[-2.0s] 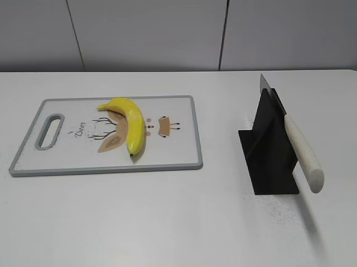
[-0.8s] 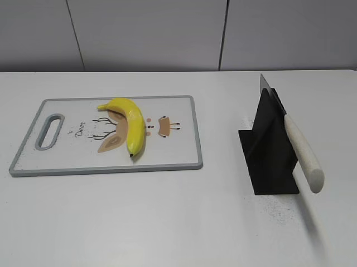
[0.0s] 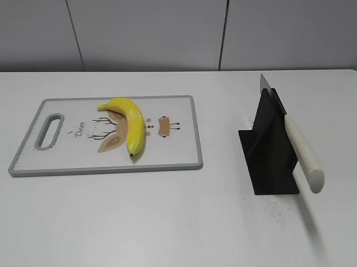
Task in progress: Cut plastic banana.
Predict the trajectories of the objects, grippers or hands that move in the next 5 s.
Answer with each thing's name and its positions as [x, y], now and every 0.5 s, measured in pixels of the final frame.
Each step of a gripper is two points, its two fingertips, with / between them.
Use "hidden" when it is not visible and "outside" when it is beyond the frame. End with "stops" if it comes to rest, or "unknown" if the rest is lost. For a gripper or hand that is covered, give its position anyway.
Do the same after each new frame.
white-handled knife: [289, 131] [289, 131] [289, 131] [289, 131] [292, 131] [296, 130] [306, 120] [315, 73] [284, 27] [231, 42] [184, 60]
robot's left gripper: outside outside outside outside outside outside outside outside outside outside outside/[8, 78]
robot's right gripper: outside outside [328, 140]/outside [287, 171]/[325, 170] [298, 177]/[310, 177] [303, 168]/[315, 168] [314, 149]/[328, 150] [322, 101]/[336, 102] [313, 55]/[324, 52] [271, 61]/[276, 56] [239, 70]/[239, 63]

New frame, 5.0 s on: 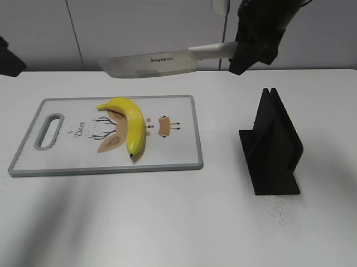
white-handled knife: [184, 60] [157, 67] [149, 69] [148, 68] [150, 73] [156, 93] [160, 108] [157, 97] [153, 77] [161, 83] [166, 63]
robot's left gripper: outside/[8, 78] [70, 38]/[72, 70] [89, 69]/[86, 95] [91, 84]/[91, 85] [97, 89]/[97, 89] [102, 96]/[102, 96] [114, 122]/[114, 123] [108, 116]/[108, 116] [99, 89]/[99, 90] [96, 56]/[102, 85] [25, 22]/[52, 44]
robot's right gripper: [239, 70]/[239, 63] [217, 73]/[216, 67] [205, 76]/[203, 70] [203, 75]/[201, 69] [203, 75]/[201, 68] [205, 89]/[204, 83] [210, 121]/[209, 116] [208, 104]/[206, 99] [208, 83]/[207, 78] [210, 83]/[209, 78] [212, 59]/[214, 54]

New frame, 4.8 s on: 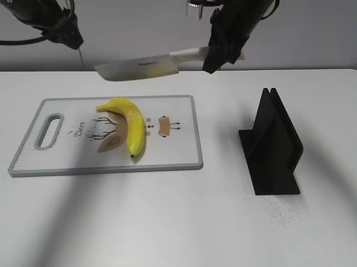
white-handled knife: [166, 63] hidden hidden [290, 19] [304, 70] [312, 86] [313, 99] [304, 110] [302, 111] [302, 109] [307, 104]
robot's left gripper: [53, 24]/[75, 48] outside/[5, 49] outside outside stops
robot's right gripper: [211, 72]/[212, 66] [219, 33]/[224, 29] outside [304, 34]/[316, 33] [323, 97]/[335, 97] [333, 141]/[345, 142] [330, 134]/[341, 135] [314, 139]/[325, 139] [313, 137]/[324, 138] [310, 145]/[321, 145] [318, 134]/[329, 135]

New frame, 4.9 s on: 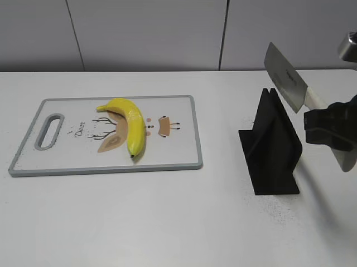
white-handled knife: [307, 103] [306, 109] [304, 117] [299, 130] [293, 139] stops
robot's right gripper: [317, 132]/[328, 133] [319, 140]/[331, 141] [314, 141]/[326, 142] [308, 146]/[325, 146] [304, 109]/[350, 106] outside outside outside stops

